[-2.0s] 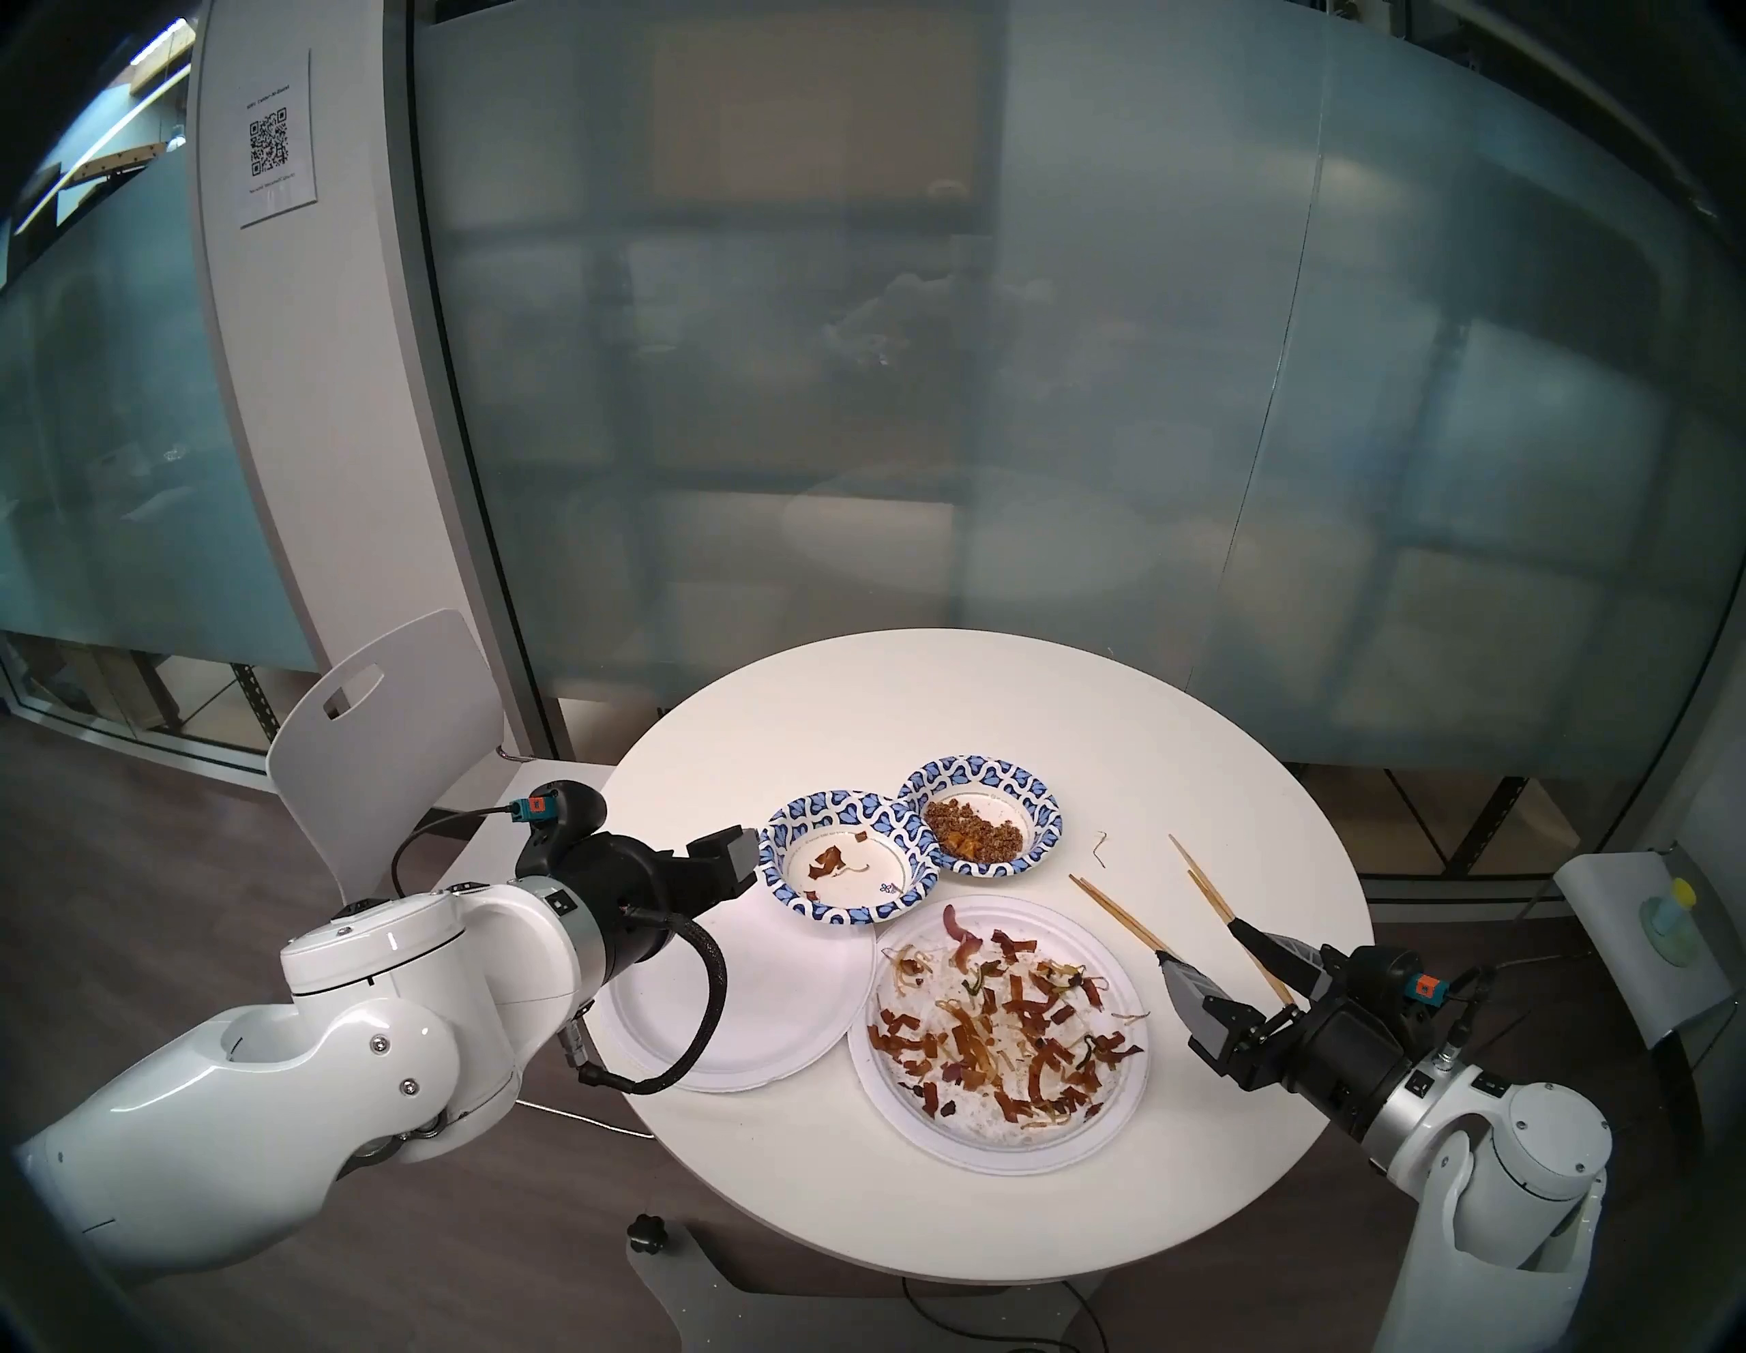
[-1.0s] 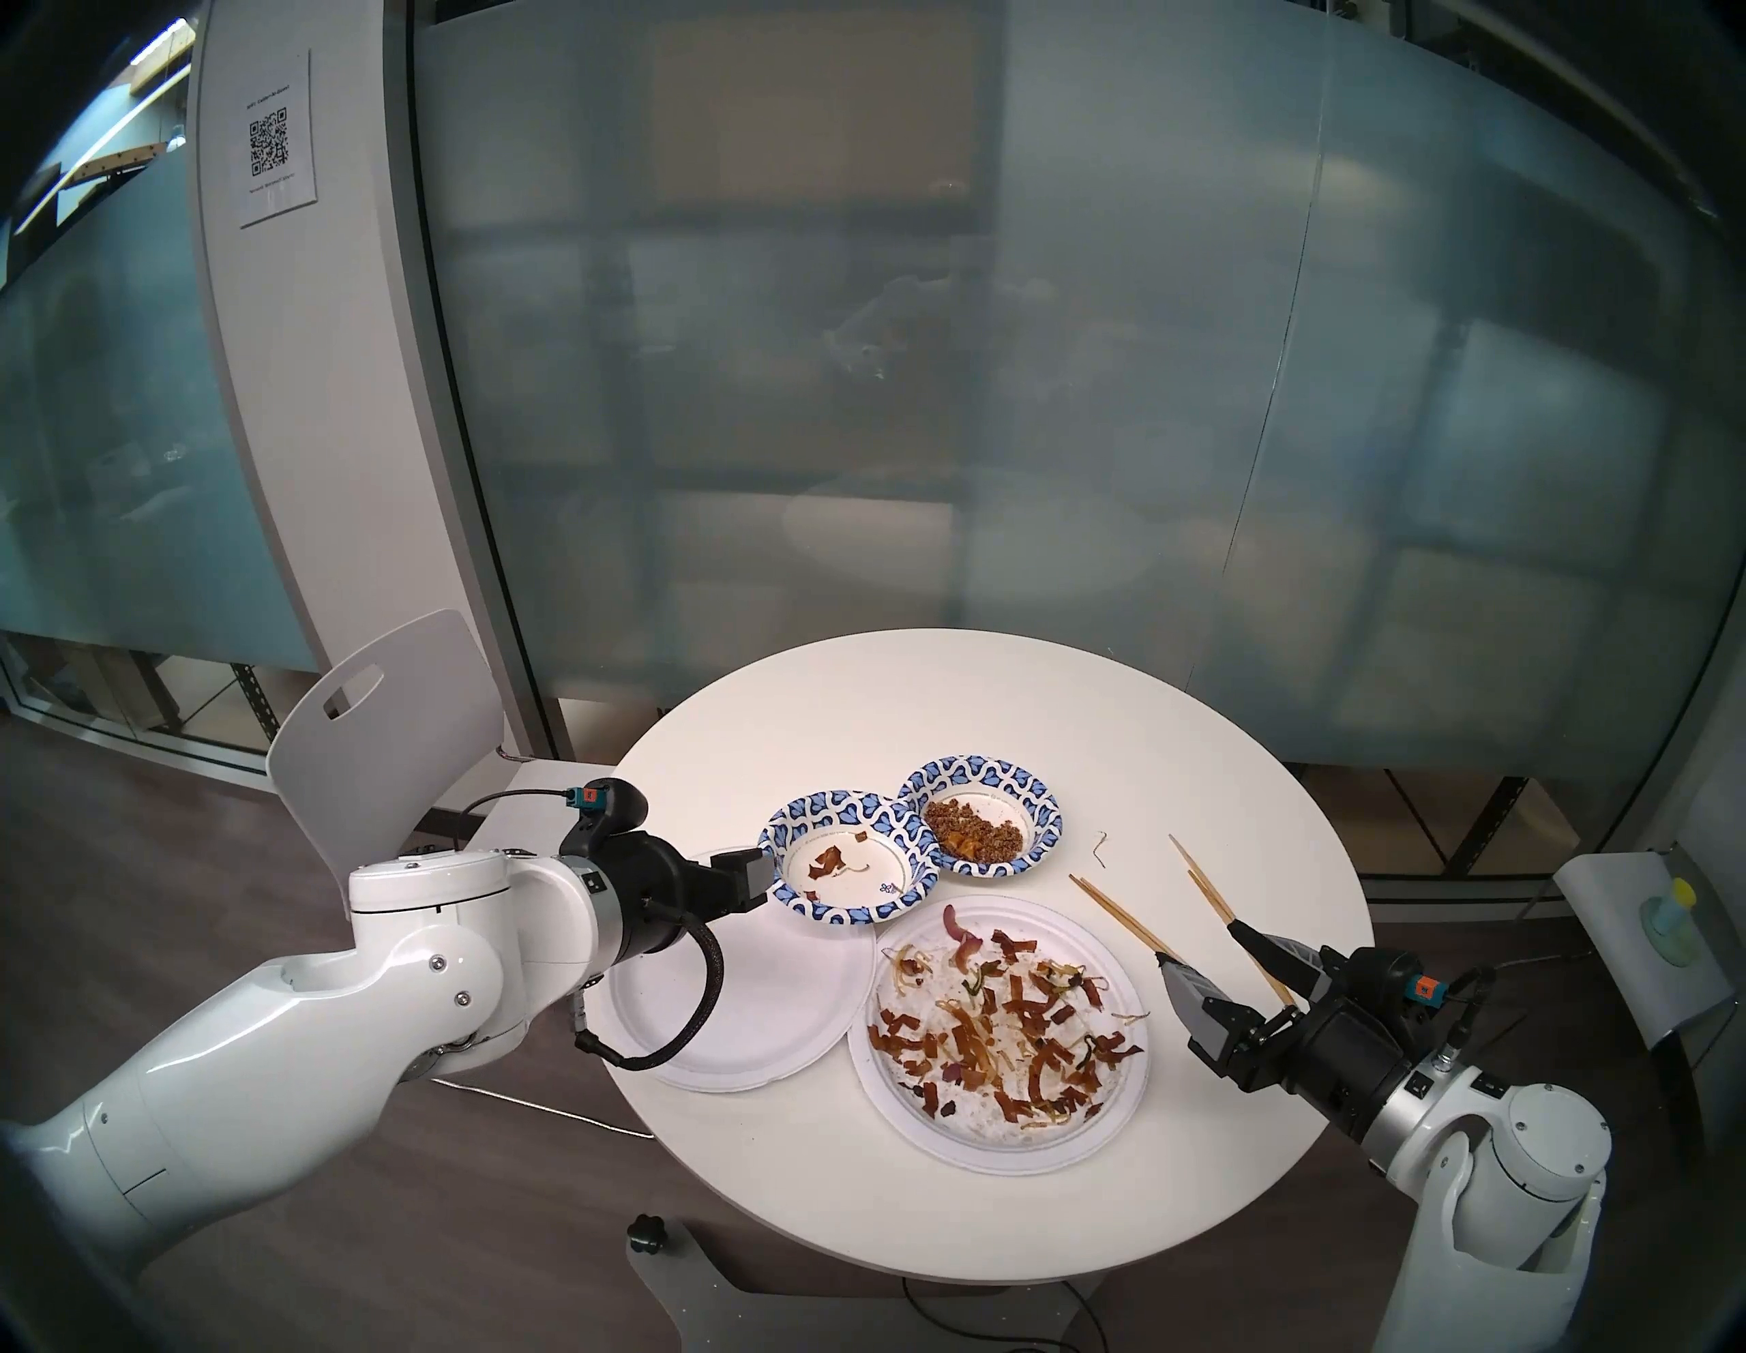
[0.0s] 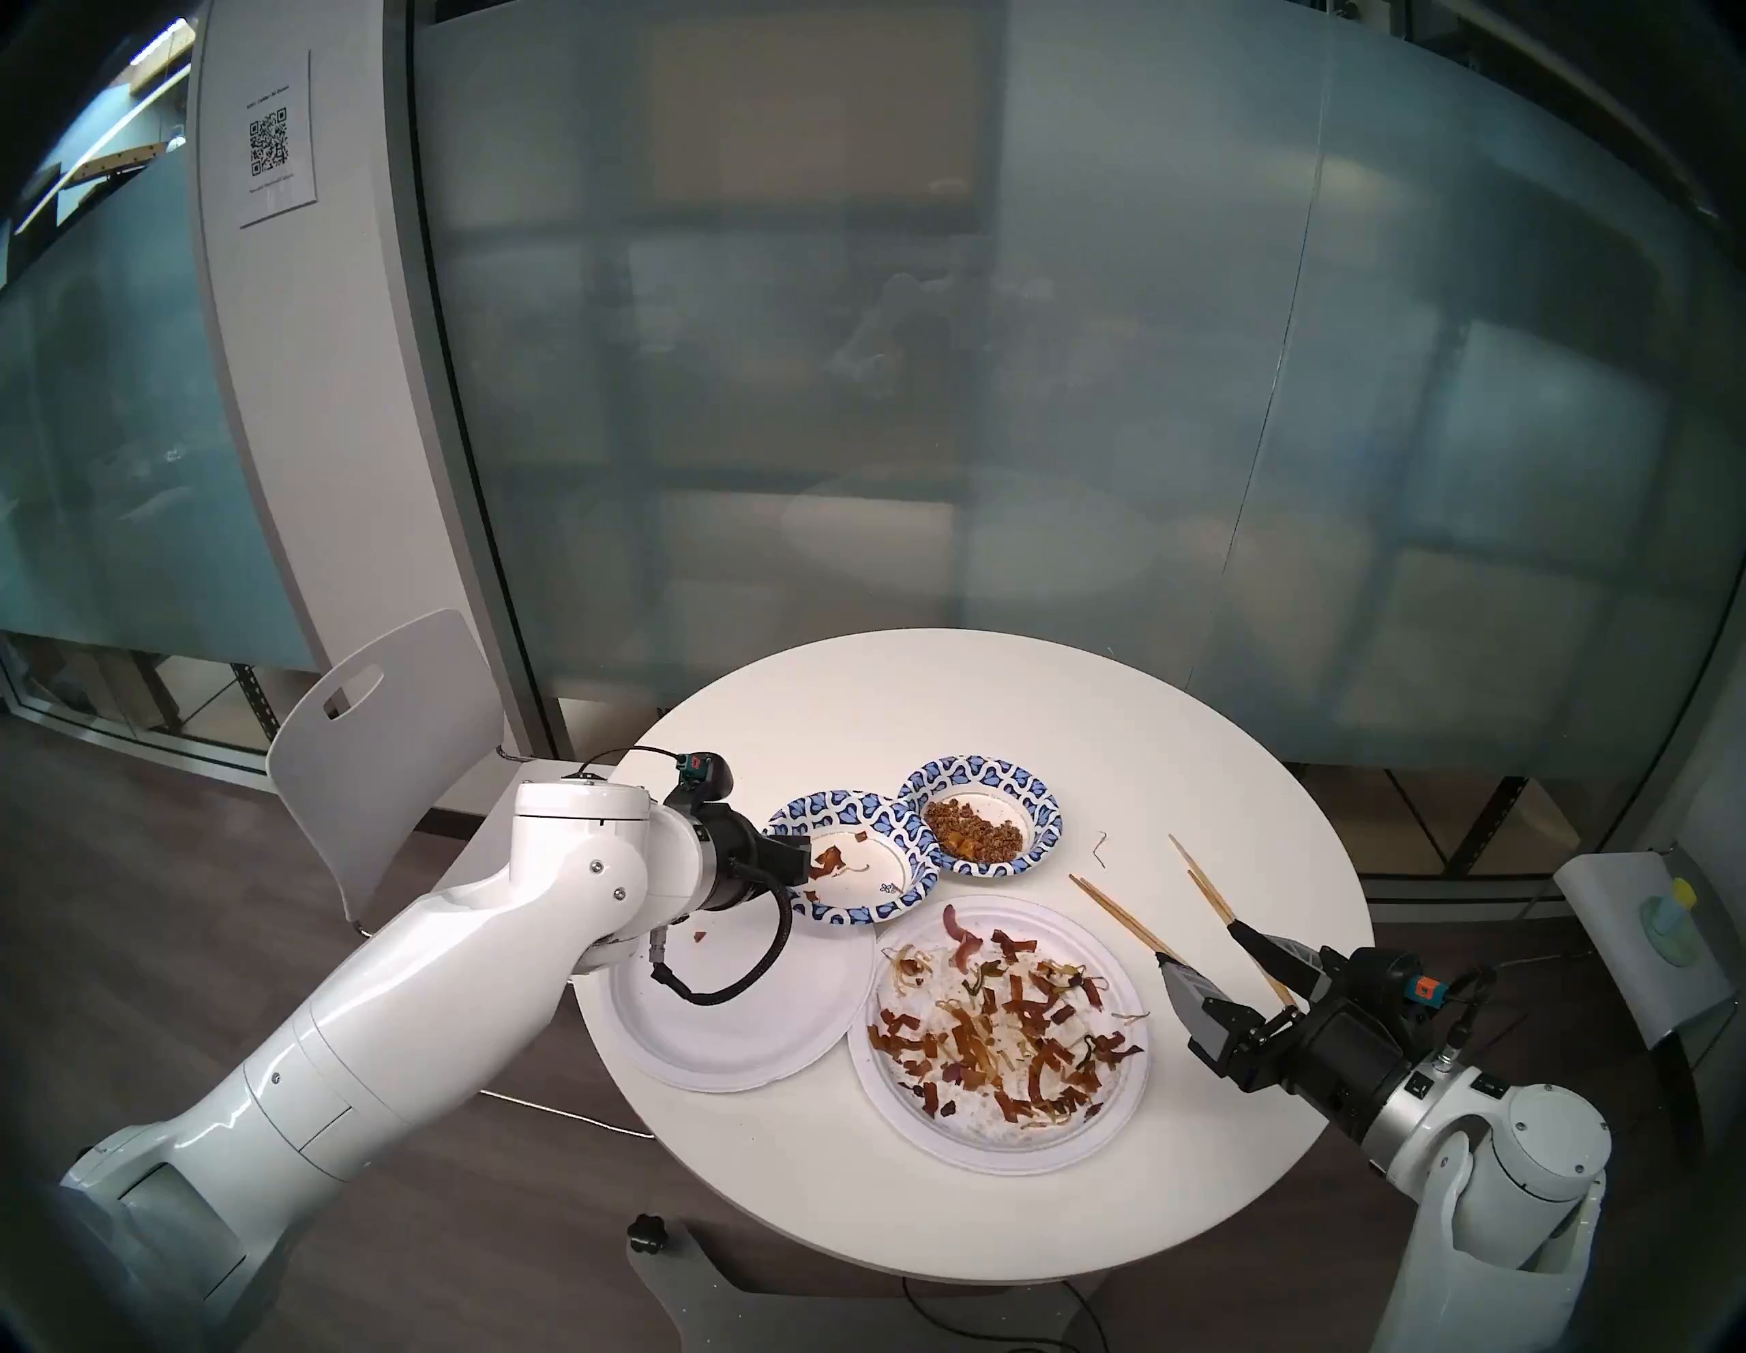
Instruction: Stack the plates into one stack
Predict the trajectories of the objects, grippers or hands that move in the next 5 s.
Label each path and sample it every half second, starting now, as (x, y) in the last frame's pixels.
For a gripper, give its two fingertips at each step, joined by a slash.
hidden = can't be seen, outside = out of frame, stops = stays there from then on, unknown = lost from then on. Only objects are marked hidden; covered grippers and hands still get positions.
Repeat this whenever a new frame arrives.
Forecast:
blue patterned bowl with scraps: (848, 857) (848, 857) (848, 857) (848, 857) (848, 857) (848, 857) (847, 858) (841, 864) (835, 870) (821, 867) (810, 835)
empty white plate: (739, 979) (739, 979) (739, 979) (739, 979) (739, 979) (739, 979) (739, 981) (735, 987) (731, 993) (715, 1042) (715, 1042)
robot's left gripper: (745, 847)/(806, 850) (736, 843)/(797, 842) (742, 852)/(801, 851) (749, 857)/(807, 855) (756, 851)/(807, 847) (752, 858)/(803, 853) (763, 856)/(797, 852) (766, 862)/(788, 859) (762, 863)/(773, 861) (750, 849)/(759, 846) (737, 827)/(746, 822)

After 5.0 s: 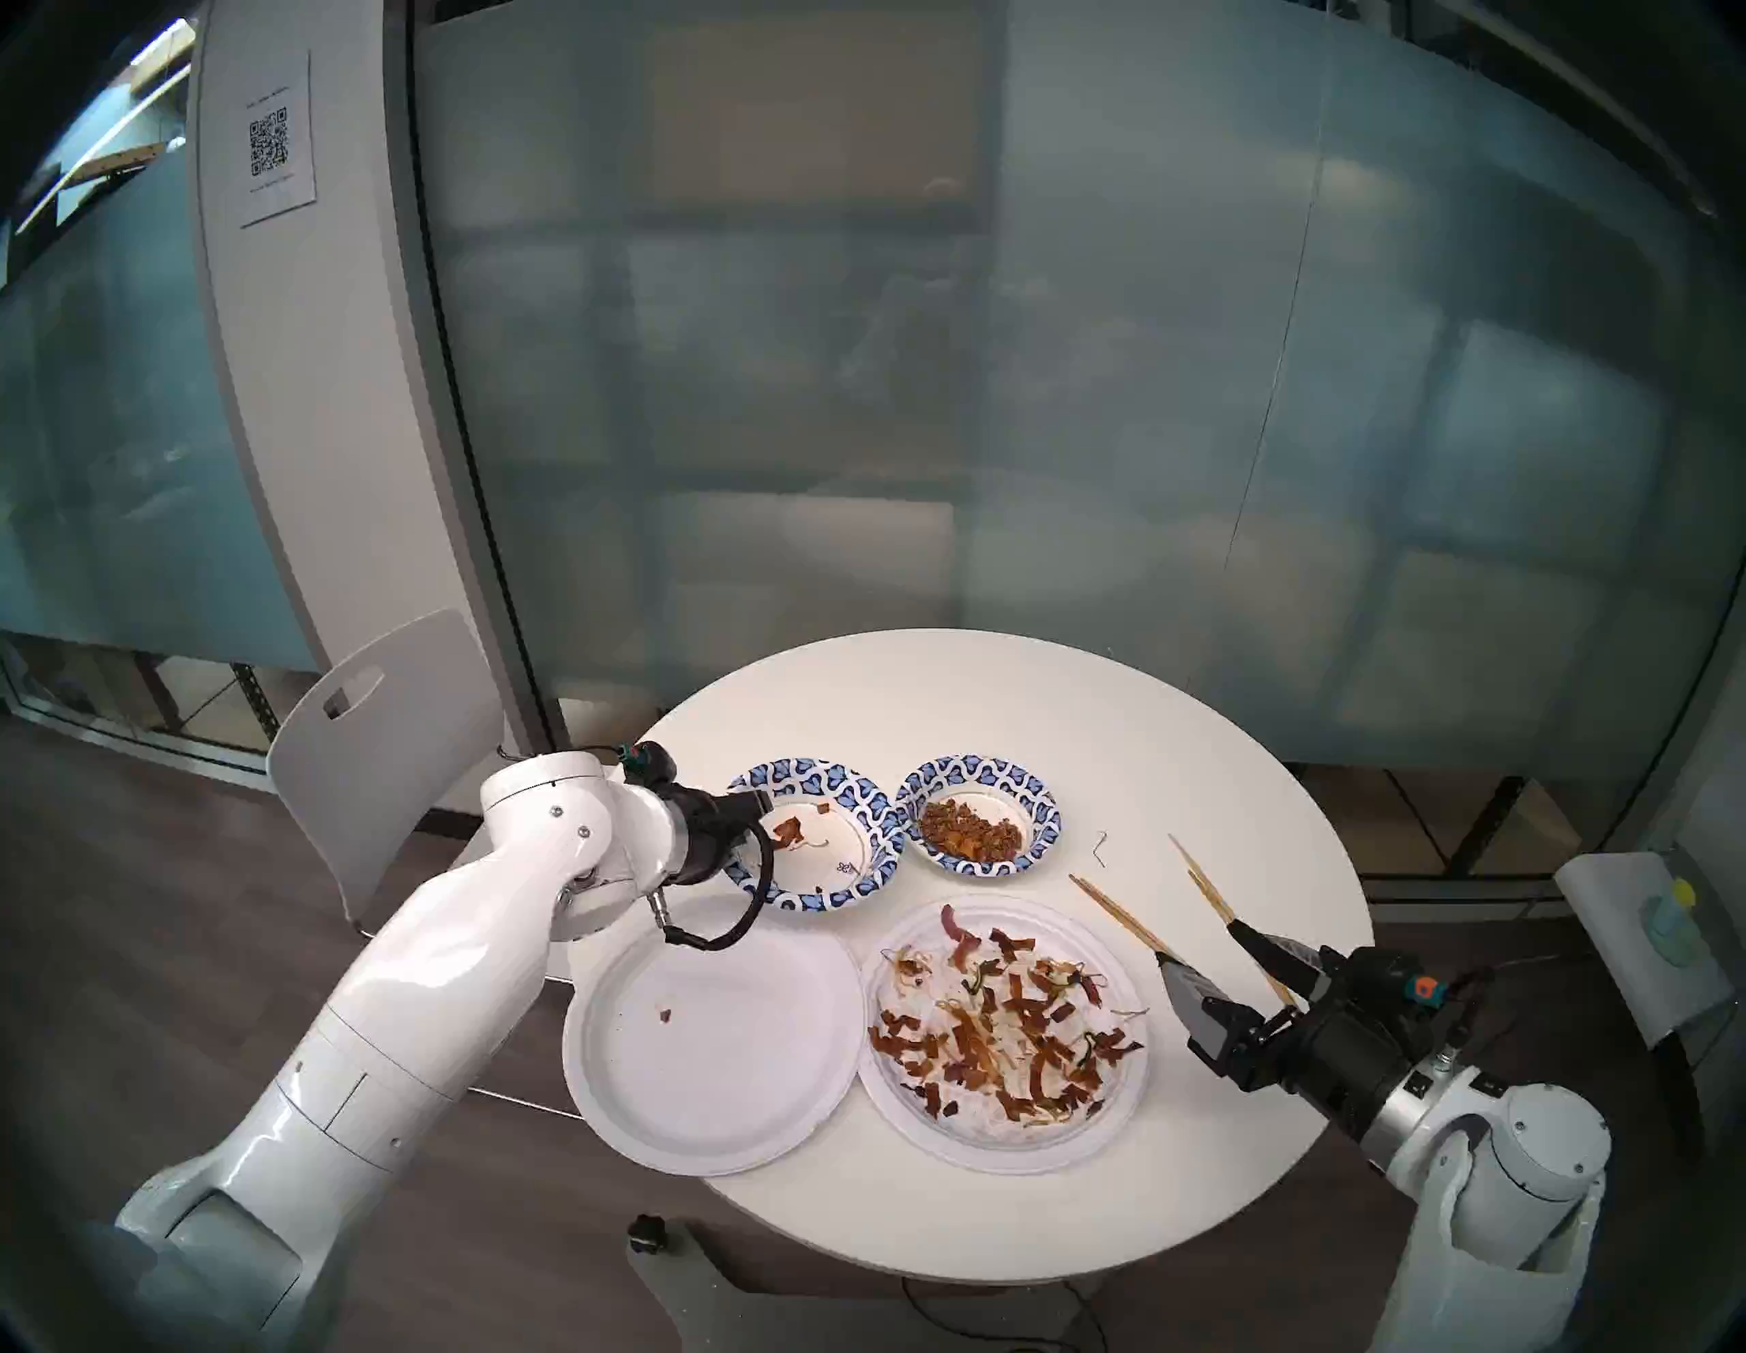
blue patterned bowl with scraps: (810, 835) (865, 829) (925, 816) (958, 818) (988, 817) (993, 810) (984, 802) (980, 804) stops
robot's left gripper: (737, 827)/(746, 822) (795, 825)/(803, 821) (857, 813)/(866, 808) (890, 817)/(899, 812) (920, 816)/(928, 811) (917, 800)/(925, 795) (913, 806)/(921, 801) (915, 798)/(923, 793) (919, 803)/(927, 798) (911, 801)/(931, 789) (872, 807)/(928, 775)

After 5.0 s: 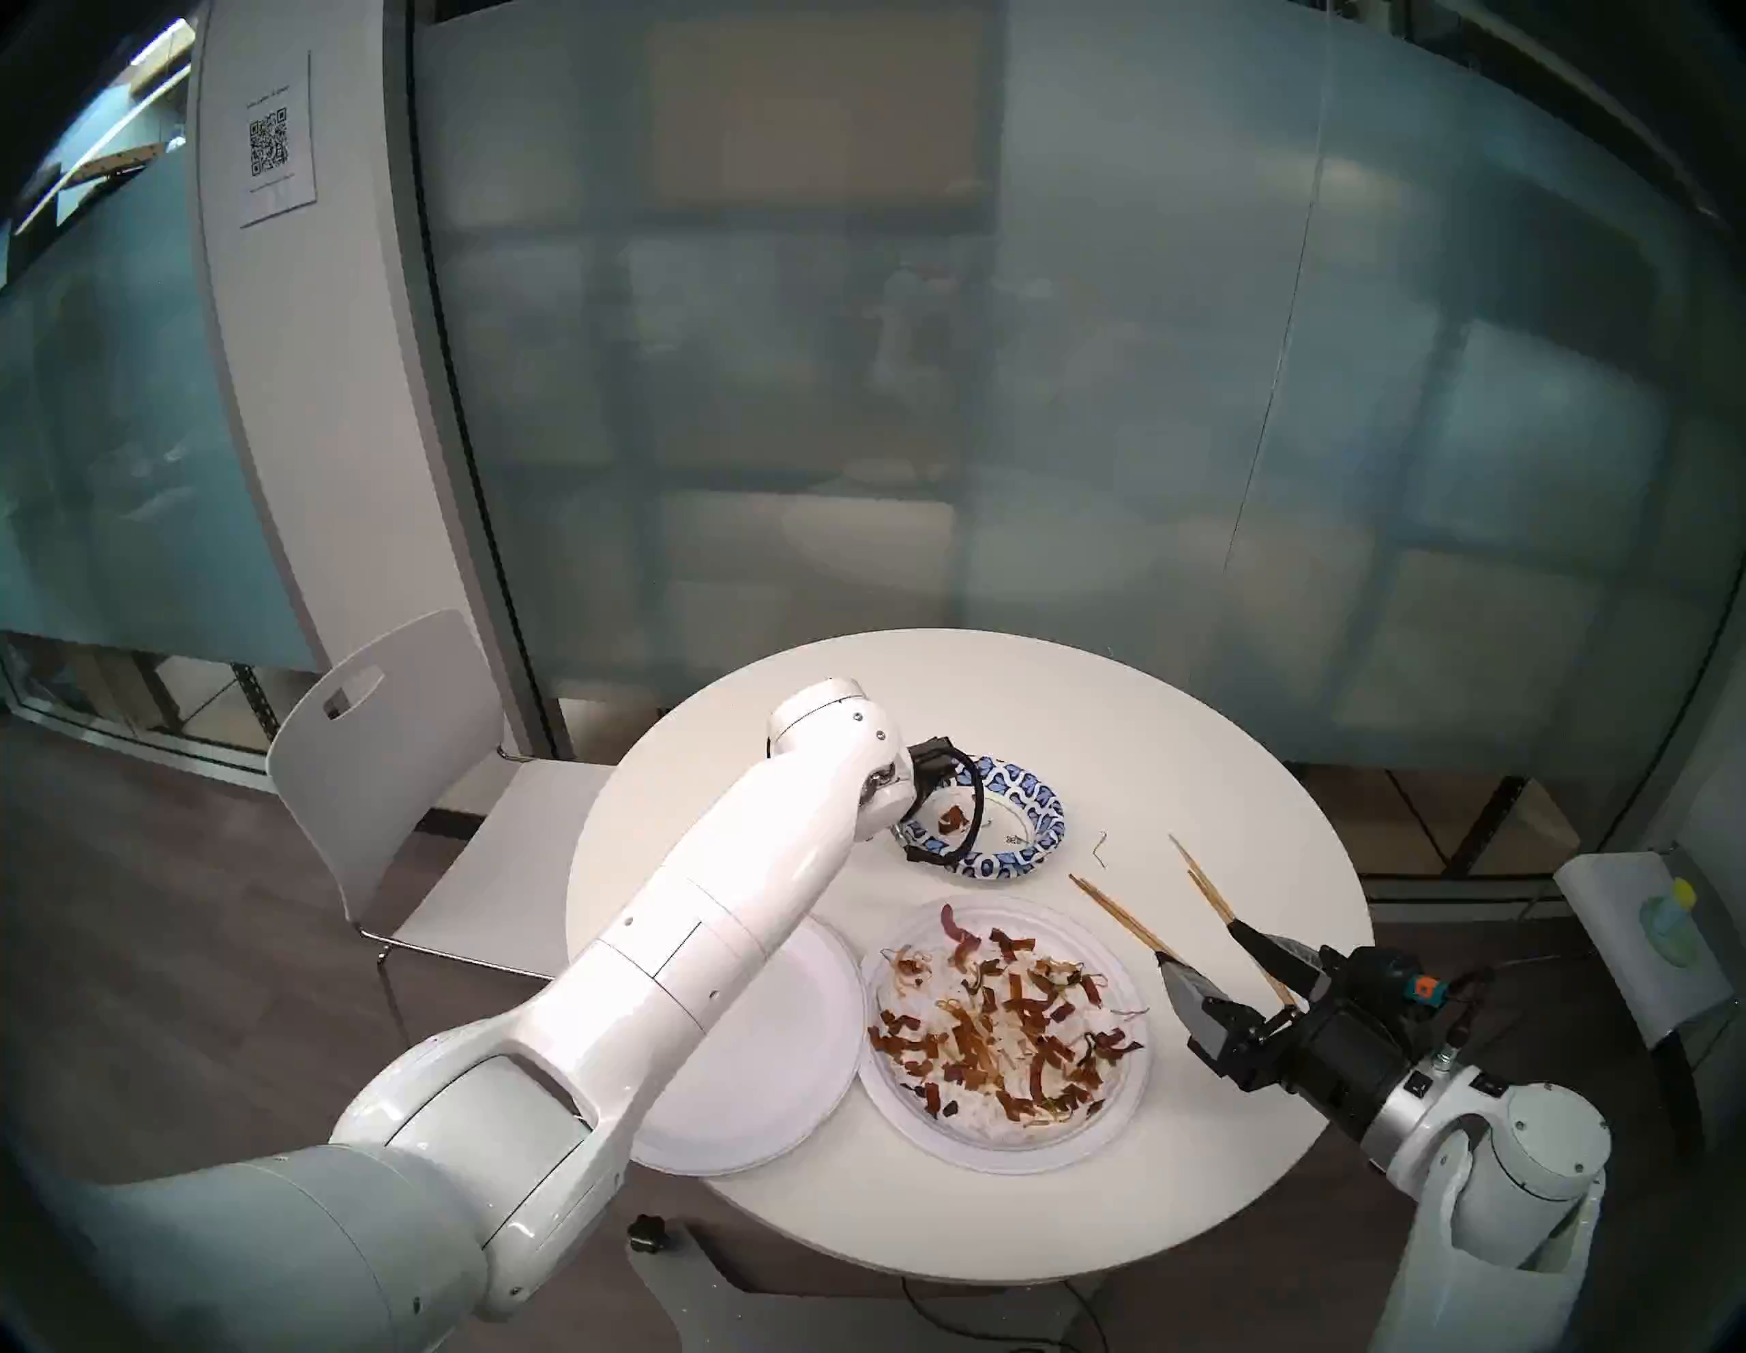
blue patterned bowl with scraps: (977, 816) (977, 816) (973, 813) (970, 810) (974, 810) (977, 808) (977, 804) (977, 799) (973, 797) (964, 797) (944, 799)
blue patterned bowl with brown food: (977, 818) (977, 818) (973, 817) (970, 816) (974, 816) (977, 814) (977, 809) (977, 805) (973, 802) (964, 802) (944, 804)
robot's left gripper: (872, 807)/(928, 775) (864, 813)/(921, 779) (863, 820)/(911, 788) (882, 813)/(919, 787) (898, 814)/(934, 790) (896, 824)/(933, 803) (900, 827)/(923, 813) (907, 823)/(931, 809) (908, 812)/(926, 801) (902, 805)/(913, 798) (882, 813)/(892, 806)

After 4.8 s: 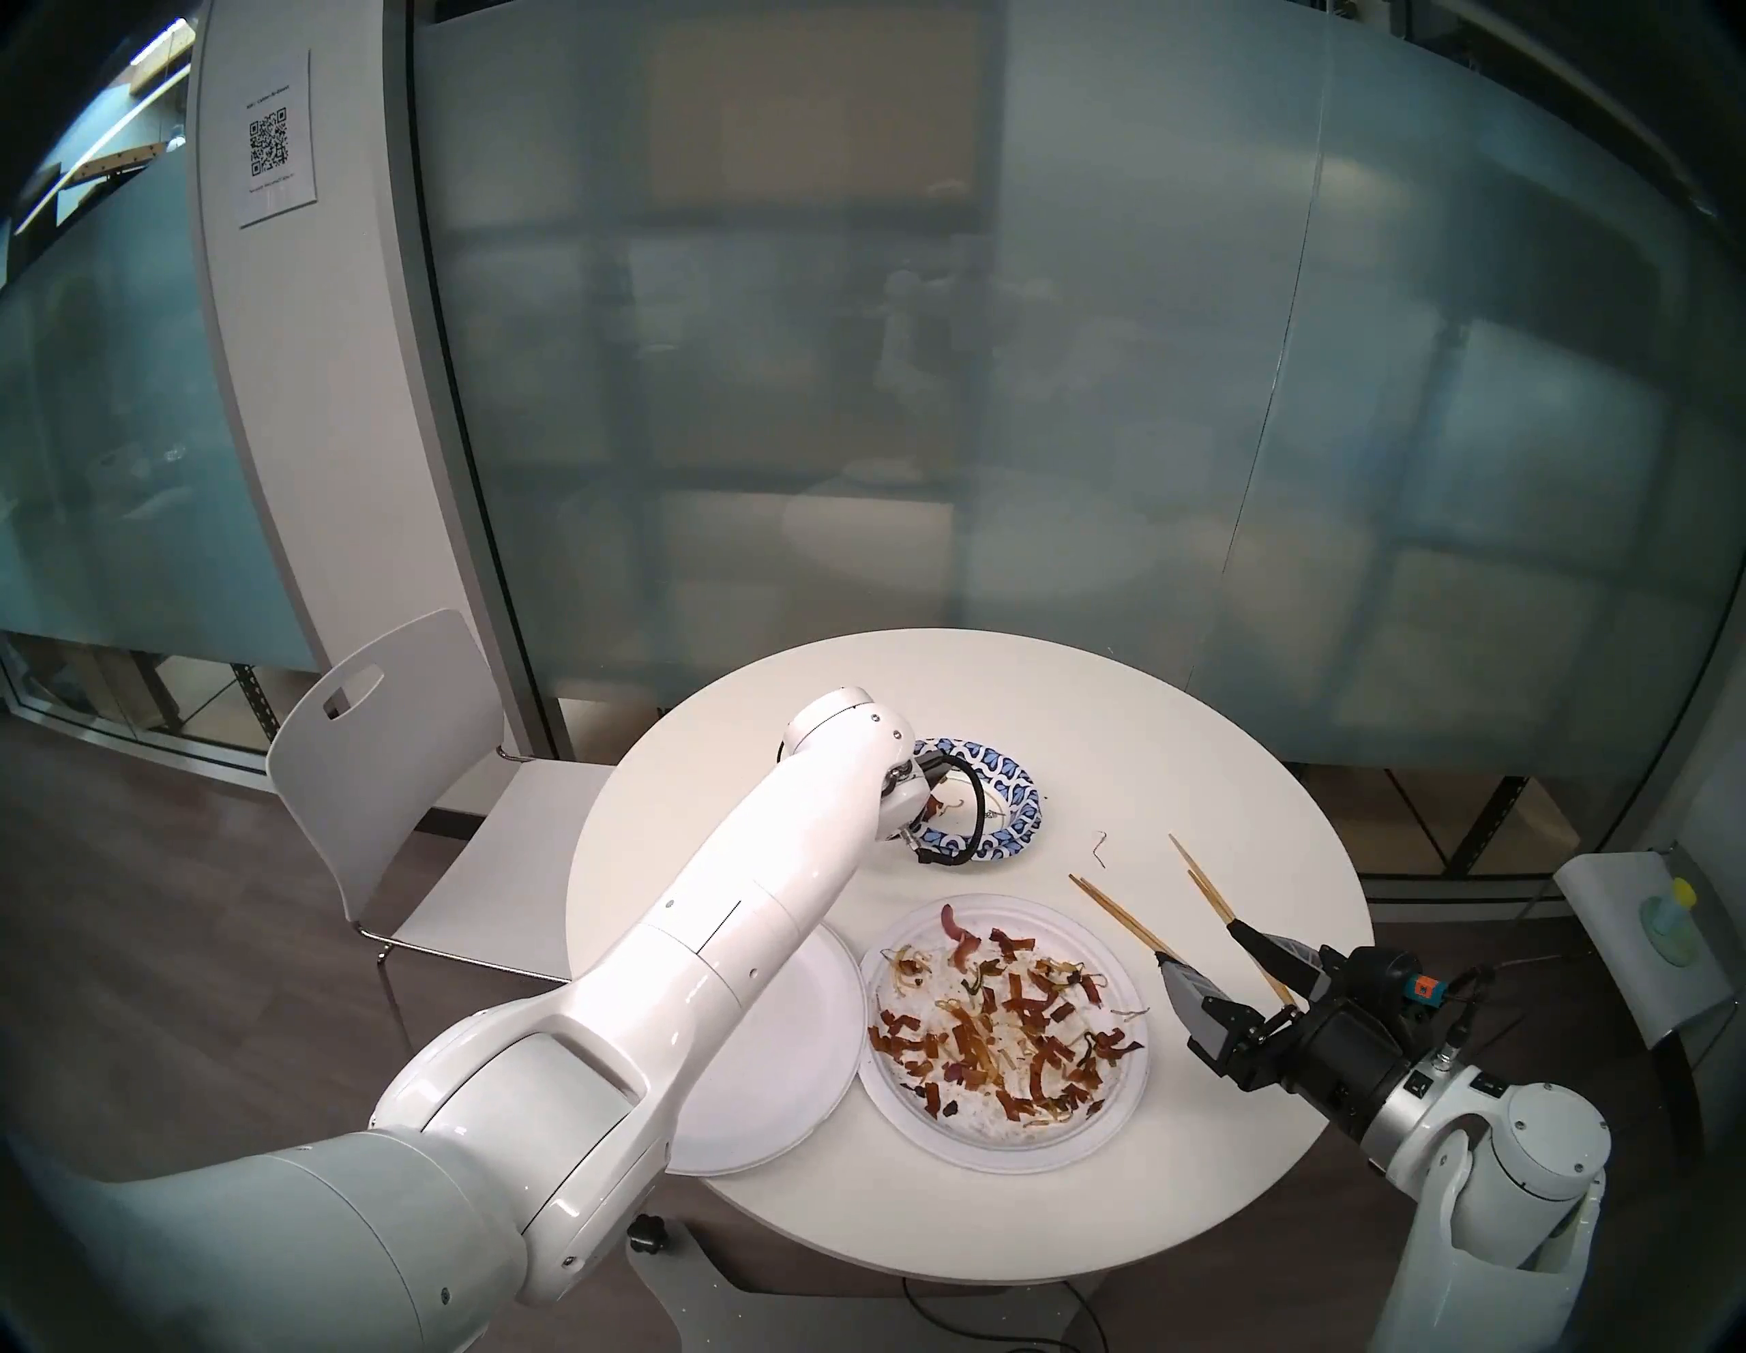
blue patterned bowl with scraps: (955, 799) (928, 798) (900, 796) (868, 795) (838, 793) (822, 791) (822, 786) (820, 777) (815, 769) stops
blue patterned bowl with brown food: (955, 805) (928, 803) (900, 802) (868, 800) (838, 798) (822, 797) (822, 792) (820, 783) (815, 775) stops
robot's left gripper: (892, 812)/(902, 805) (862, 816)/(872, 808) (836, 813)/(845, 804) (789, 803)/(798, 793) (763, 815)/(772, 806) (743, 817)/(752, 807) (747, 809)/(756, 799) (745, 799)/(754, 789) (740, 792)/(749, 782) (732, 793)/(742, 782) (726, 793)/(735, 783)
robot's right gripper: (1228, 931)/(1159, 955) (1228, 931)/(1159, 955) (1228, 931)/(1159, 955) (1228, 931)/(1159, 955) (1159, 929)/(1093, 964) (1169, 995)/(1103, 1021) (1199, 1068)/(1137, 1075) (1193, 1098)/(1137, 1097) (1182, 1076)/(1130, 1073) (1164, 1070)/(1111, 1068) (1127, 1059)/(1089, 1058)

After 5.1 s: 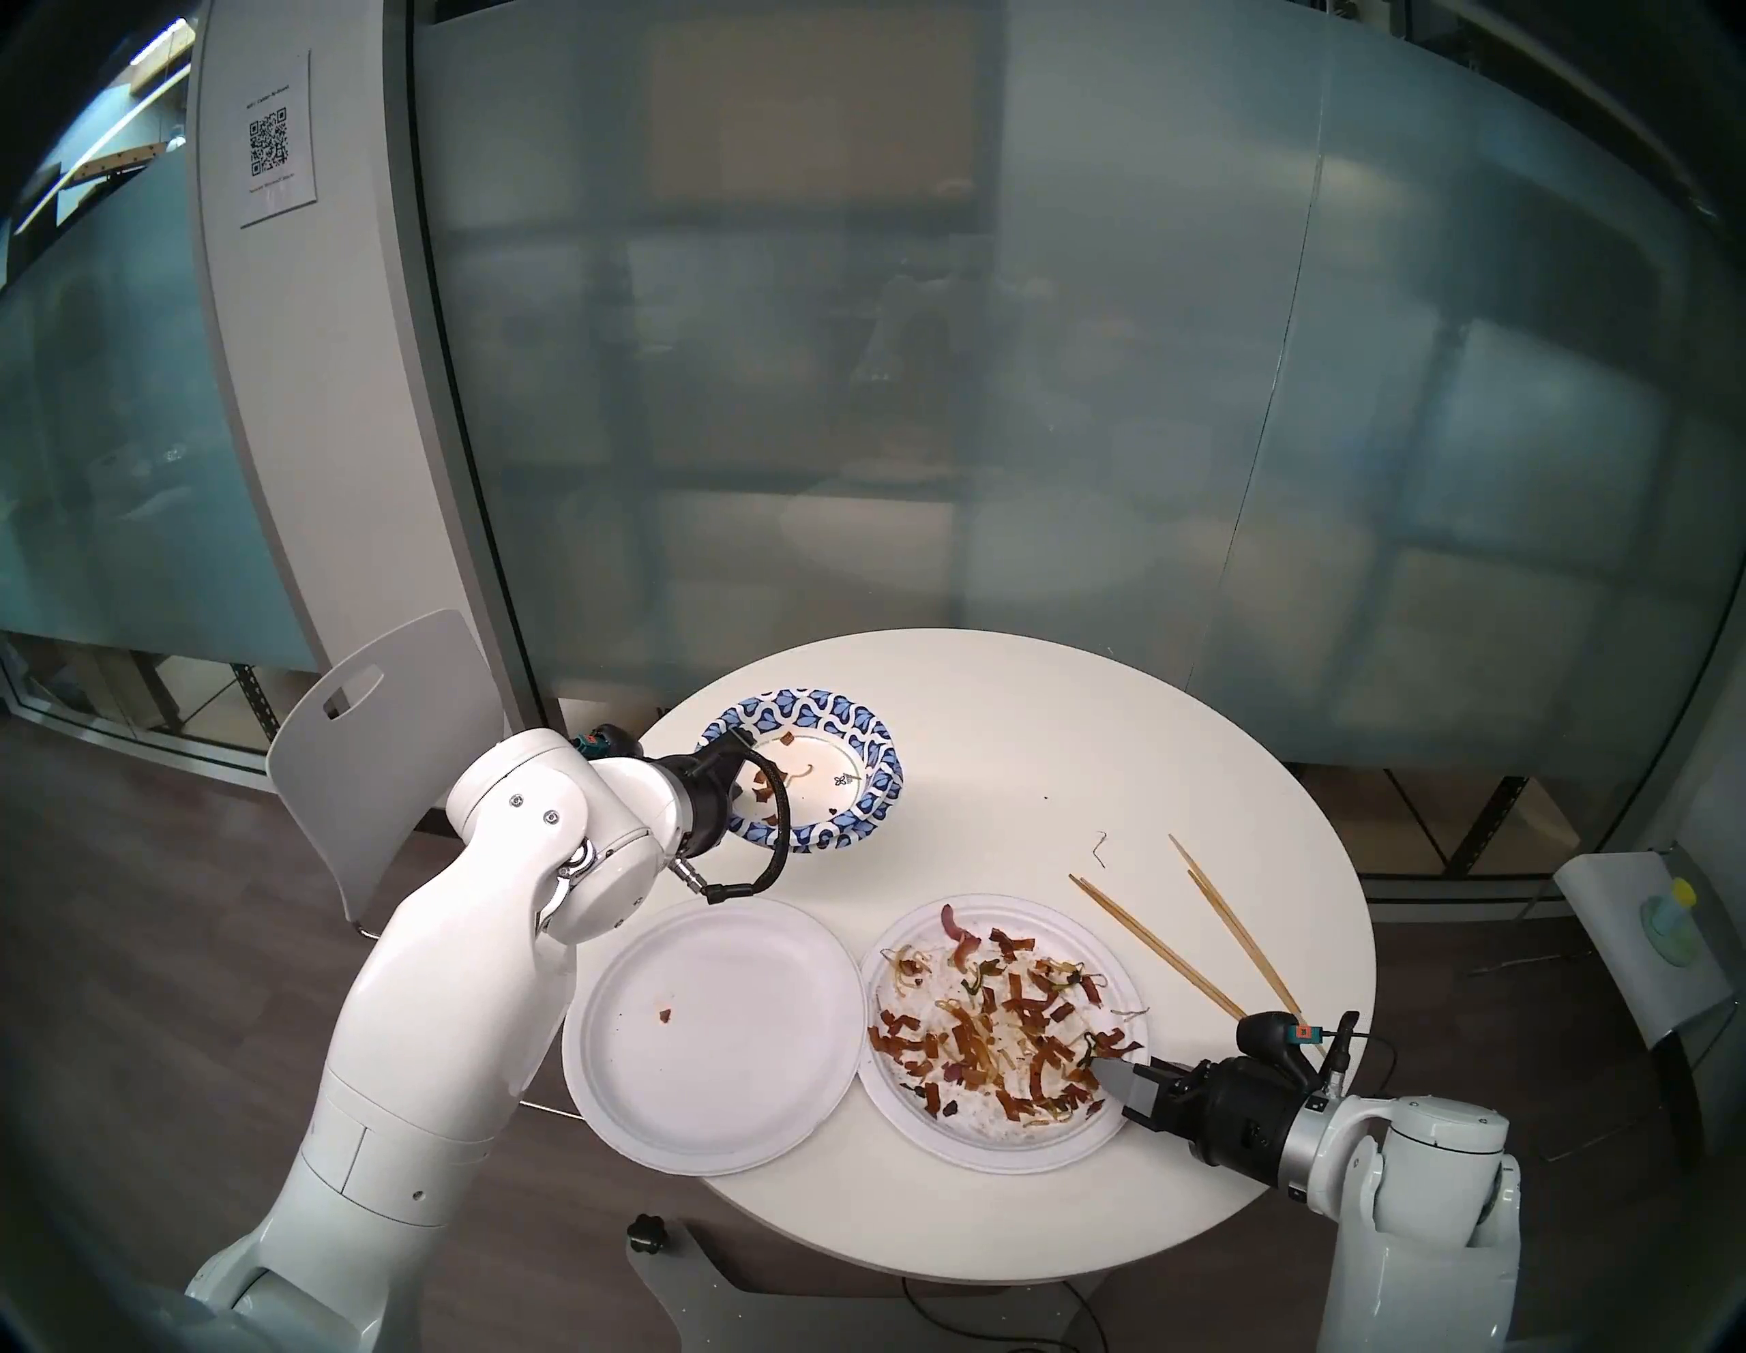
blue patterned bowl with scraps: (799, 769) (794, 769) (794, 769) (802, 766) (802, 760) (798, 753) (773, 734) (730, 698) (703, 682) (696, 685) (692, 692)
blue patterned bowl with brown food: (799, 775) (794, 775) (794, 775) (802, 772) (802, 765) (798, 759) (773, 739) (730, 704) (703, 687) (696, 691) (692, 698)
white plate with food: (1001, 1034) (979, 1031) (990, 1045) (1015, 1028) (1018, 989) (1004, 949) (947, 928) (862, 935) (785, 942) (734, 959) (699, 986)
robot's left gripper: (725, 794)/(734, 784) (720, 794)/(729, 784) (720, 795)/(729, 784) (727, 791)/(736, 780) (730, 784)/(738, 773) (721, 783)/(729, 772) (703, 767)/(712, 756) (651, 730)/(659, 718) (625, 719)/(632, 707) stops
robot's right gripper: (1122, 1058)/(1083, 1057) (1097, 1061)/(1077, 1060) (1112, 1056)/(1104, 1056) (1136, 1042)/(1134, 1041) (1151, 1008)/(1149, 1007) (1126, 952)/(1125, 951) (1069, 947)/(1068, 946) (988, 939)/(987, 938) (910, 922)/(910, 921) (860, 932)/(859, 931) (822, 939)/(821, 938)

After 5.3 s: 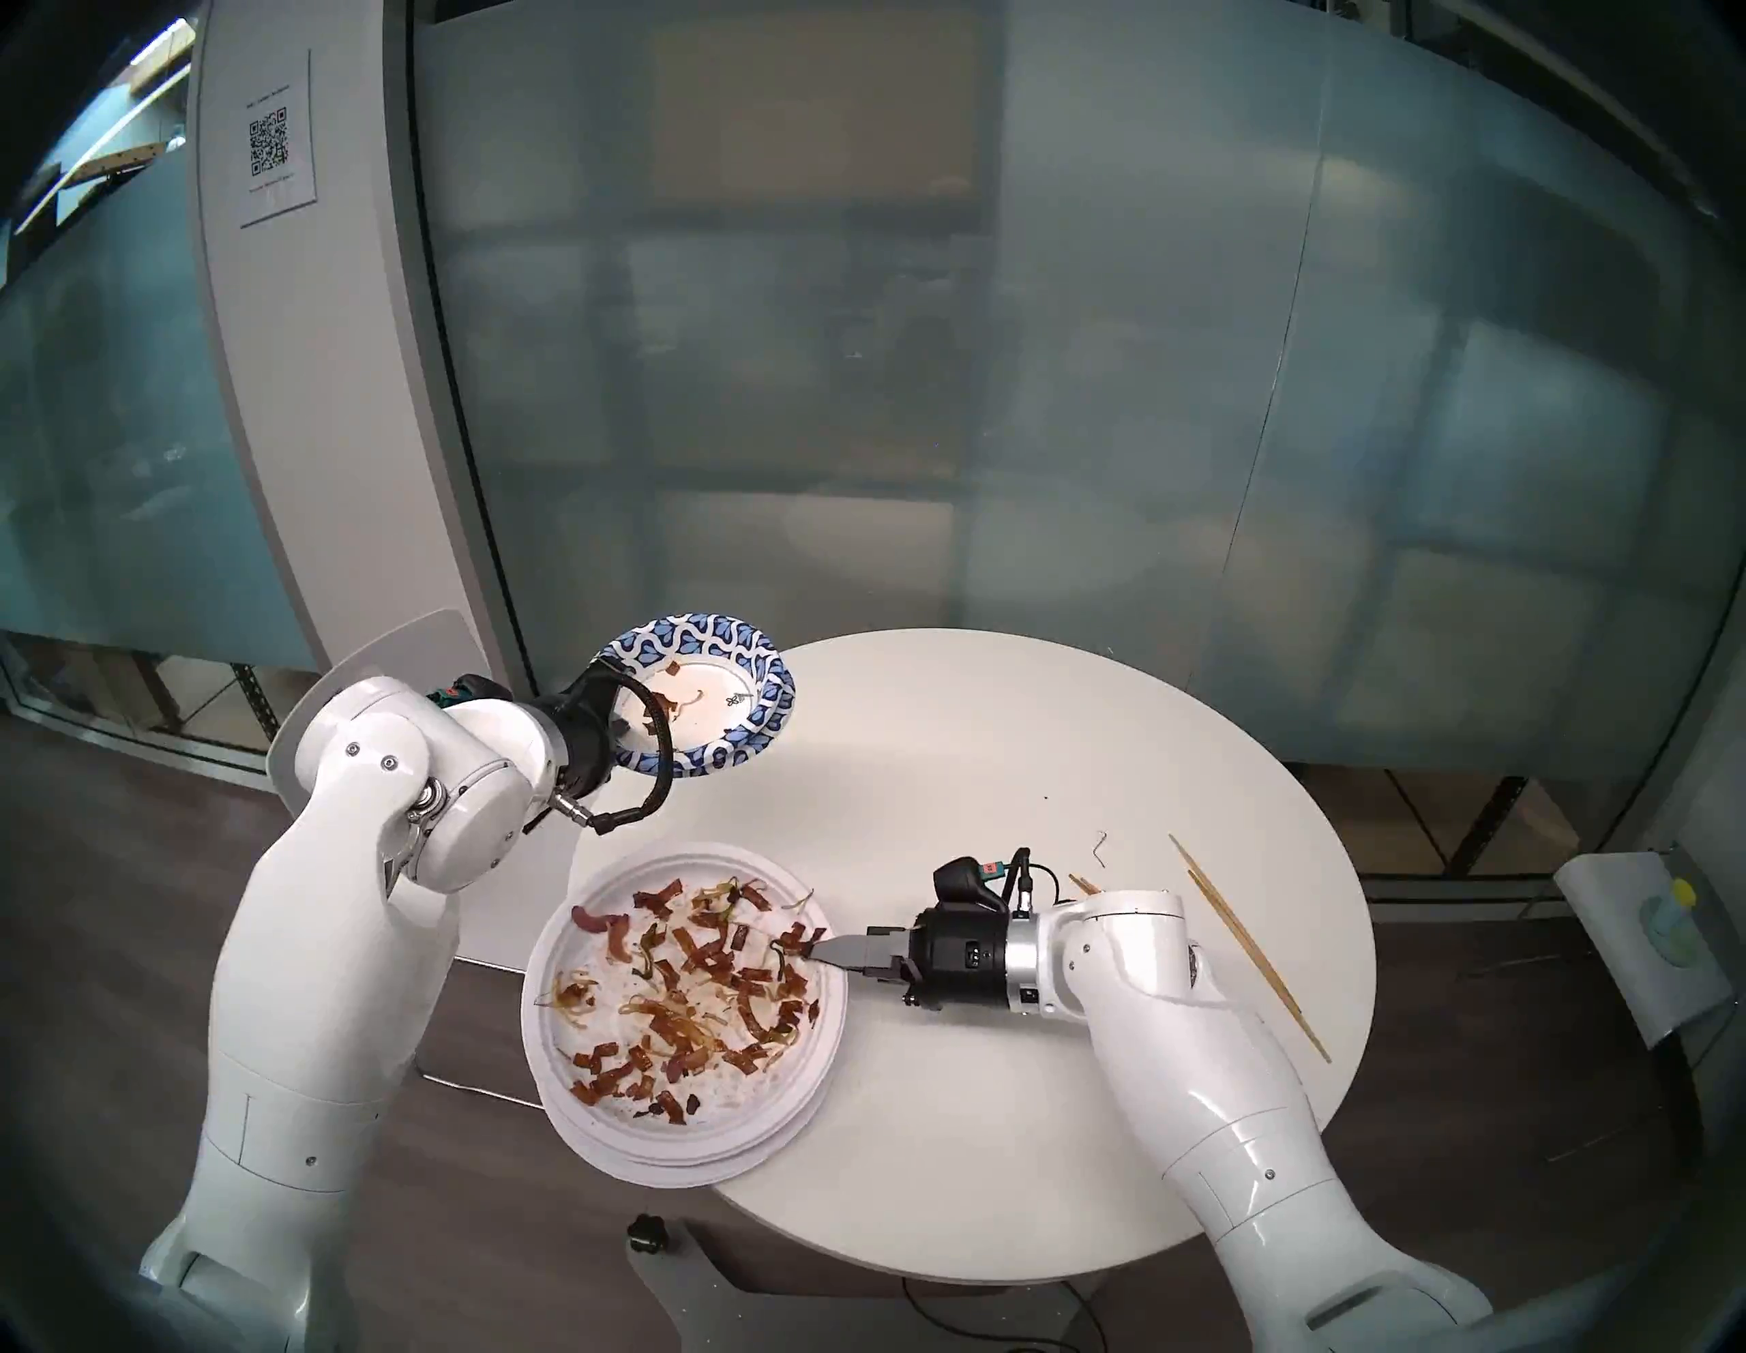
blue patterned bowl with scraps: (690, 696) (690, 696) (699, 697) (708, 698) (719, 696) (730, 694) stops
blue patterned bowl with brown food: (690, 701) (690, 701) (699, 703) (708, 703) (719, 701) (730, 699) stops
empty white plate: (690, 1045) (690, 1045) (697, 1053) (727, 1057) (792, 1055) (856, 1052) (908, 1046) (927, 1039) stops
white plate with food: (685, 1001) (682, 1015) (714, 1020) (760, 1018) (824, 1005) (889, 992) (945, 981) (960, 973) (941, 972) (933, 983) (925, 993)
robot's left gripper: (614, 733)/(621, 721) (614, 733)/(621, 721) (625, 734)/(632, 722) (630, 733)/(637, 721) (643, 729)/(651, 718) (662, 729)/(669, 718) (667, 725)/(674, 714) (680, 728)/(687, 716) (683, 726)/(691, 715) (671, 725)/(679, 713) (668, 728)/(676, 717)
robot's right gripper: (809, 951)/(808, 951) (805, 962)/(803, 961) (842, 965)/(841, 965) (855, 971)/(854, 971) (920, 950)/(919, 949) (1002, 961)/(1001, 961) (1061, 949)/(1060, 949) (1082, 943)/(1081, 942) (1042, 949)/(1041, 948) stops

